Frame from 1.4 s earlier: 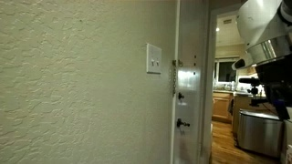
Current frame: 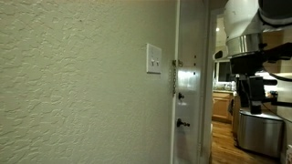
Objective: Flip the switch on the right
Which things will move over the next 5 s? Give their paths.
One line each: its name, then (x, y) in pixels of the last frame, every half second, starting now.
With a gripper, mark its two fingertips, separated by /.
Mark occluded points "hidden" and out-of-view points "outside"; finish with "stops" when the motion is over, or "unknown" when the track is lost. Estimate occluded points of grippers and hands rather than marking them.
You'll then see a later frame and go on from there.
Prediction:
gripper: (246, 108)/(257, 115) (214, 97)/(216, 101) (207, 95)/(208, 100) (204, 95)/(203, 99) (188, 88)/(184, 90) (179, 80)/(174, 81) (171, 72)/(164, 70) (166, 67)/(160, 65) (163, 63)/(157, 62) (160, 63)/(158, 63) (159, 63)/(158, 63)

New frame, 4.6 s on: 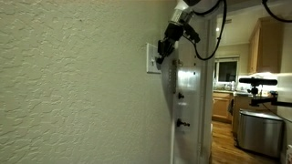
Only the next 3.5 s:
gripper: (159, 63)/(158, 63) (159, 63)/(159, 63) (160, 62)/(159, 61) (160, 61)/(159, 61) (166, 58)/(165, 58) (184, 48)/(184, 47) (188, 57)/(187, 55) (190, 77)/(188, 76)

